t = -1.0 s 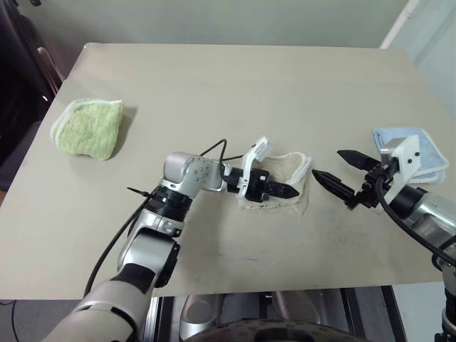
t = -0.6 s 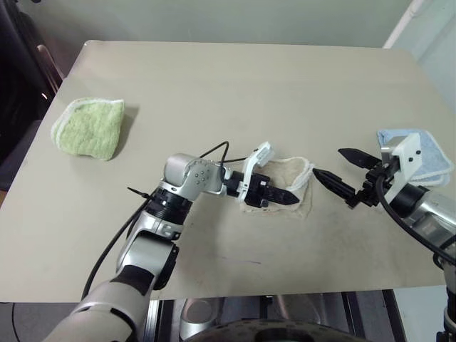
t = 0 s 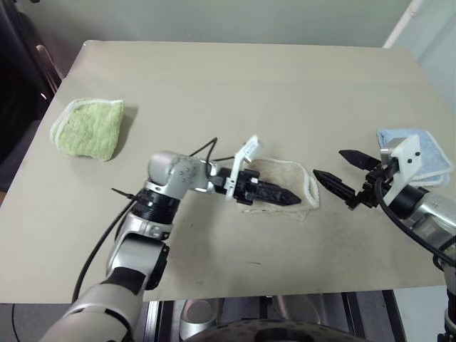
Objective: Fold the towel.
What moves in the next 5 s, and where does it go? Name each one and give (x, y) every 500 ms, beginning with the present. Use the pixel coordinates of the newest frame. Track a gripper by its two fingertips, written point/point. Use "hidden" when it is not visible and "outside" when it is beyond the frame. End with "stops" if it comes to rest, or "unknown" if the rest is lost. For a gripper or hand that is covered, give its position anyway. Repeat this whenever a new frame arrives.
beige towel: (278, 187) (278, 186) (278, 187) (274, 194) (274, 193) (274, 192) (273, 192) stops
left gripper: (301, 201)/(297, 200) (258, 149)/(248, 135) (288, 168)/(279, 151) (274, 199)/(270, 179) (271, 197)/(267, 175) (268, 194)/(264, 172) (267, 195)/(264, 176) (266, 198)/(264, 189) (263, 204)/(261, 202) (253, 197)/(252, 194) (242, 198)/(237, 171)
right gripper: (313, 170)/(338, 152) (302, 150)/(306, 147) (281, 149)/(284, 148) (285, 181)/(286, 180) (285, 183)/(286, 181) (285, 185)/(286, 183) (287, 178)/(289, 177) (283, 179)/(285, 178) (277, 182)/(279, 180) (277, 179)/(290, 173) (299, 186)/(315, 175)

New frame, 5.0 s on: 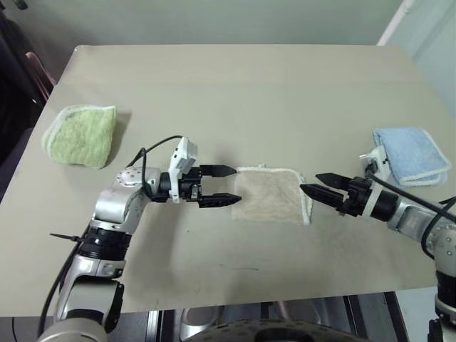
beige towel: (271, 195) (273, 197) (268, 196) (268, 193) (287, 170) (350, 128) (416, 130) (423, 140) (423, 149) (423, 150) (419, 149)
left gripper: (242, 198)/(237, 171) (240, 204)/(234, 177) (240, 208)/(234, 181) (244, 210)/(238, 182) (249, 204)/(242, 175) (253, 200)/(247, 173) (258, 197)/(251, 169) (259, 196)/(250, 169) (259, 200)/(251, 174) (259, 202)/(252, 175) (259, 193)/(251, 164)
right gripper: (299, 186)/(315, 175) (306, 197)/(309, 197) (289, 202)/(292, 202) (287, 199)/(289, 200) (304, 171)/(306, 173) (364, 126)/(364, 130) (424, 124)/(423, 127) (425, 136)/(423, 139) (420, 153)/(418, 157) (432, 160)/(428, 165) (397, 171)/(413, 169)

